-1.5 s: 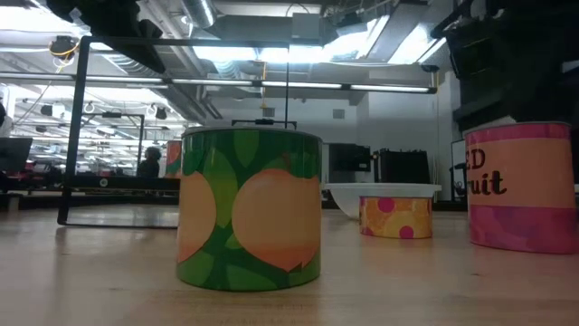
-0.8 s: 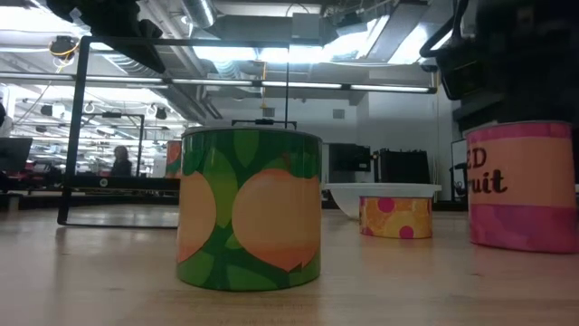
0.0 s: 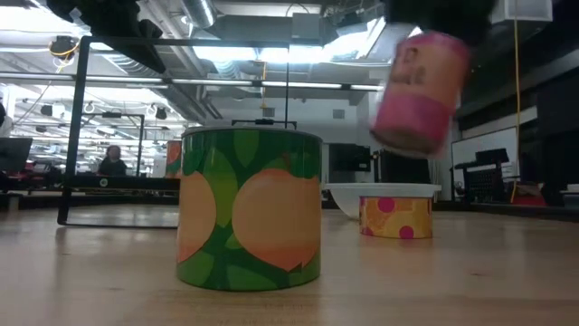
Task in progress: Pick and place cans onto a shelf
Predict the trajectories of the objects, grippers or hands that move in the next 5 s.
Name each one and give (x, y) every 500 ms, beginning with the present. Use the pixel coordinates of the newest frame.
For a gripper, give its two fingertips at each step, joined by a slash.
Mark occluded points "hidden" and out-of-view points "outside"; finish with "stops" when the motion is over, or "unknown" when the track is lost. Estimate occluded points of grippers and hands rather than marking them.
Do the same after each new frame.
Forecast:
pink mixed fruit can: (421, 93) (357, 110) (292, 126) (267, 137) (266, 144) stops
robot's right gripper: (420, 87)/(419, 88) (343, 56)/(342, 56) (275, 93)/(274, 93) (264, 129)/(263, 129) (262, 128)/(260, 128) (259, 128)/(255, 128) (264, 117)/(261, 117) (270, 118)/(272, 121) (286, 125)/(289, 129) (285, 123)/(288, 127) (278, 121)/(281, 125)

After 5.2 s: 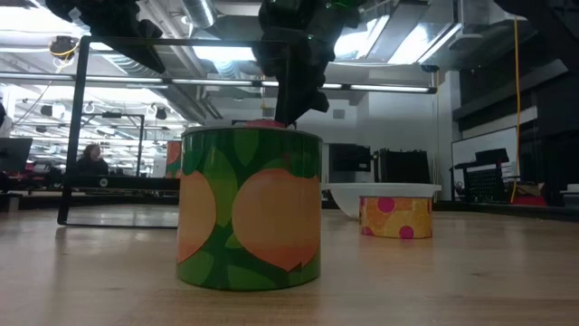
pink mixed fruit can: (266, 149) (266, 149) (266, 149) (266, 149) (266, 149) (264, 149) (261, 148) (254, 147) (249, 147) stops
robot's left gripper: (162, 71)/(159, 69) (162, 71)/(159, 69) (162, 71)/(159, 69) (162, 71)/(159, 69) (162, 71)/(159, 69) (151, 48)/(147, 46) (141, 72)/(136, 70) stops
robot's right gripper: (278, 126)/(281, 130) (276, 124)/(280, 128) (277, 121)/(280, 124) (275, 123)/(278, 126) (274, 136)/(277, 139) (270, 136)/(270, 137) (254, 130)/(253, 130) (245, 122)/(244, 122) (244, 121)/(242, 120) (243, 121)/(238, 120) (238, 126)/(232, 124)

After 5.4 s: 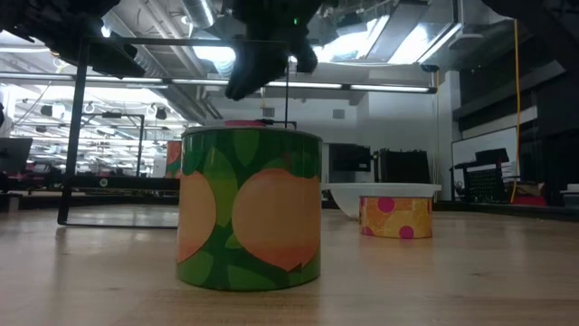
robot's right gripper: (234, 100)/(227, 97) (236, 92)/(234, 95) (236, 116)/(234, 119) (240, 127)/(238, 129) (239, 127)/(239, 127) (251, 130)/(250, 131) (253, 116)/(252, 116) (253, 115)/(252, 115) (253, 119)/(252, 119) (250, 128)/(249, 128) (251, 129)/(250, 129)

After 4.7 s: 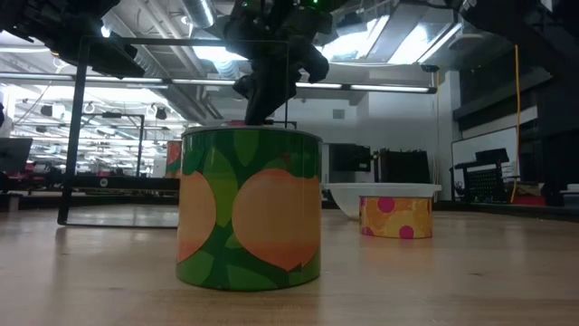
robot's left gripper: (141, 74)/(136, 71) (141, 74)/(136, 71) (141, 74)/(136, 71) (141, 73)/(135, 70) (150, 26)/(144, 22) outside outside outside outside (250, 110)/(239, 103) (239, 151)/(229, 150)
robot's right gripper: (250, 129)/(249, 129) (252, 129)/(248, 130) (257, 113)/(250, 116) (295, 67)/(287, 74) (361, 43)/(349, 57) (441, 60)/(428, 71) (491, 90)/(477, 103) (494, 106)/(479, 118) stops

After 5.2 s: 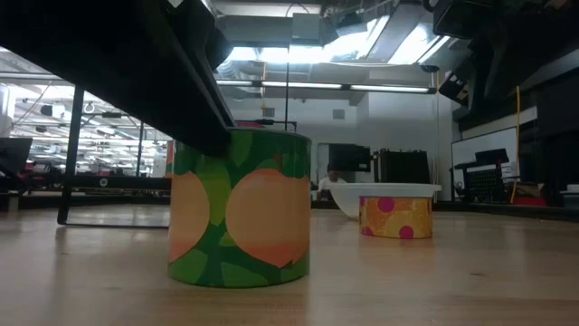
green sliced peaches can: (240, 207) (256, 198) (255, 203) (254, 207) (254, 208) (254, 208) (254, 208) (259, 208) (247, 205) (248, 205) (254, 205)
robot's left gripper: (228, 159)/(217, 159) (266, 143)/(265, 142) (266, 161)/(267, 156) (287, 139)/(289, 117) (307, 113)/(310, 81) outside (94, 87)/(57, 29) (186, 212)/(184, 201) (179, 222)/(183, 219) (143, 226)/(143, 225) (149, 181)/(142, 162)
robot's right gripper: (491, 104)/(476, 116) (470, 82)/(455, 95) (468, 80)/(454, 93) (468, 80)/(454, 94) (464, 69)/(449, 84) (439, 40)/(420, 59) (387, 131)/(371, 142) (339, 187)/(326, 192) (324, 196)/(309, 203) (338, 187)/(322, 194) (301, 172)/(295, 174)

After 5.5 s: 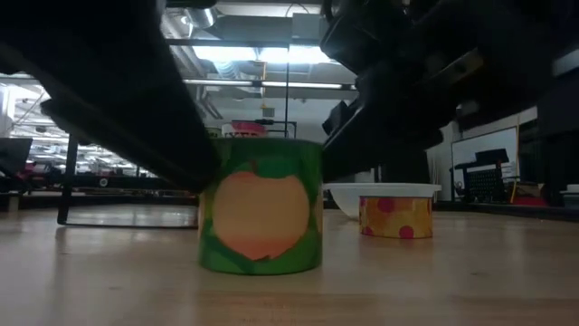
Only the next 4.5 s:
green sliced peaches can: (261, 206) (258, 205) (259, 205) (265, 204) (271, 204) (267, 206) (264, 206) (267, 206) (271, 206) (274, 206)
robot's left gripper: (215, 185)/(219, 174) (178, 213)/(180, 214) (141, 205)/(133, 198) (222, 188)/(226, 180) (205, 199)/(208, 197) (173, 212)/(170, 214) (162, 192)/(154, 184) (212, 189)/(215, 182) (205, 195)/(206, 194) (157, 102)/(142, 79)
robot's right gripper: (310, 183)/(301, 187) (343, 177)/(325, 187) (311, 173)/(303, 176) (304, 170)/(299, 173) (333, 166)/(321, 177) (343, 162)/(328, 175) (315, 173)/(306, 178) (327, 172)/(315, 177) (347, 168)/(330, 175) (378, 146)/(355, 157)

